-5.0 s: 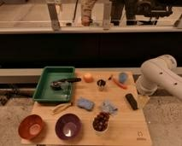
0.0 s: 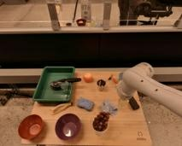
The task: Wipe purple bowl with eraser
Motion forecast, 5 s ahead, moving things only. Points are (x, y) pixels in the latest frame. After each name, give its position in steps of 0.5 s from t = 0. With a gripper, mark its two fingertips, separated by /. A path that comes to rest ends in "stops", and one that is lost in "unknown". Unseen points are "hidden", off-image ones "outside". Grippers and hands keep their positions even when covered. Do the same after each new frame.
robot's right gripper: (121, 106)/(113, 86) (121, 107)/(114, 87) (123, 108)/(116, 88) (120, 107)/(113, 88) (125, 108)/(118, 89) (123, 108)/(116, 89) (124, 107)/(116, 89) (126, 107)/(118, 89) (126, 107)/(118, 89) (128, 106)/(120, 89) (130, 106)/(122, 89)

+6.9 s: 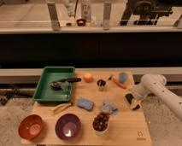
black eraser: (132, 101) (132, 101) (131, 101) (131, 101) (131, 100) (131, 99) (129, 97) (118, 97) (101, 103) (86, 109) (78, 116)
robot's right gripper: (132, 105)/(125, 88) (132, 105)/(126, 89) (132, 105)/(127, 89) (132, 104)/(128, 91) (130, 100)/(129, 95) (130, 98)/(130, 97) (129, 95)/(129, 94) (118, 93)/(117, 92) (100, 100)/(99, 99) (84, 105)/(83, 105) (78, 113)/(76, 113)

